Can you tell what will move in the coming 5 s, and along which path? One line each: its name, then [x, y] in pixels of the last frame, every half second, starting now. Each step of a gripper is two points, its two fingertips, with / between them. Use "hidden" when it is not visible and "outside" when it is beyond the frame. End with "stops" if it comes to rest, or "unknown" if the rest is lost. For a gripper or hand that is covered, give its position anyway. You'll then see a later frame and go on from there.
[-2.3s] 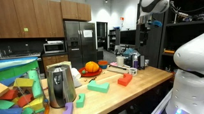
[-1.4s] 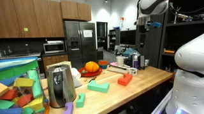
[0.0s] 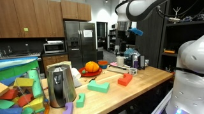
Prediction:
gripper: [120, 52]/[122, 56] [114, 58]/[114, 64] [113, 59]/[113, 66] [107, 62]/[106, 68] [96, 70]/[94, 77] [90, 79]/[88, 87] [91, 79]/[89, 87] [90, 80]/[88, 89] [90, 79]/[89, 87] [91, 78]/[90, 86] [93, 77]/[92, 85]

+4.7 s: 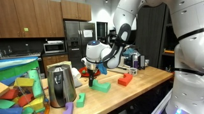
large green foam arch block: [100, 86] [102, 86] [102, 85] [103, 85] [103, 85] [103, 85] [103, 85] [103, 85] [105, 84] [107, 83] [107, 83]
gripper: [92, 77]/[91, 86] [93, 76]/[92, 85] [94, 75]/[94, 83] [94, 75]/[94, 84] [94, 75]/[94, 84] [95, 76]/[94, 84] [93, 78]/[92, 87] [93, 78]/[93, 87] [97, 77]/[98, 85] [99, 74]/[101, 83] [99, 72]/[100, 81]

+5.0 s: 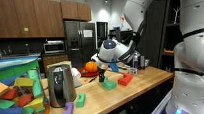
gripper: [99, 72]/[100, 81] [101, 70]/[101, 79] [105, 69]/[105, 77] [104, 70]/[104, 78] [104, 73]/[104, 80] [103, 72]/[103, 79] [103, 72]/[103, 79] [103, 72]/[103, 79] [102, 71]/[103, 78] [101, 70]/[102, 77] [100, 70]/[101, 76]

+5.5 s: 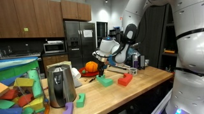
gripper: [98, 69]/[100, 76] [101, 70]/[102, 77] [109, 67]/[110, 75] [116, 67]/[117, 74] [119, 70]/[120, 76] [120, 69]/[121, 75] [119, 69]/[121, 75] [121, 69]/[122, 75] [124, 69]/[125, 74] [127, 69]/[129, 75] [128, 69]/[130, 75]

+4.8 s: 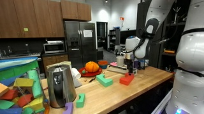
red foam arch block: [127, 79] [127, 79] [125, 79] [123, 80] [122, 80] [121, 80] [121, 80] [120, 79] [117, 78] stops
gripper: [128, 69]/[130, 75] [128, 69]/[130, 75] [126, 69]/[129, 75] [124, 69]/[127, 75] [120, 70]/[124, 75] [119, 70]/[123, 76] [118, 70]/[123, 75] [117, 69]/[122, 75] [114, 68]/[119, 74] [112, 68]/[117, 73] [113, 67]/[118, 72]

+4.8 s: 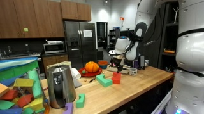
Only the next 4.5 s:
gripper: [112, 67]/[118, 73] [115, 67]/[121, 72] [120, 66]/[126, 72] [122, 65]/[127, 72] [122, 68]/[127, 74] [119, 69]/[125, 75] [117, 70]/[122, 75] [117, 69]/[121, 75] [116, 70]/[121, 76] [113, 69]/[118, 75]

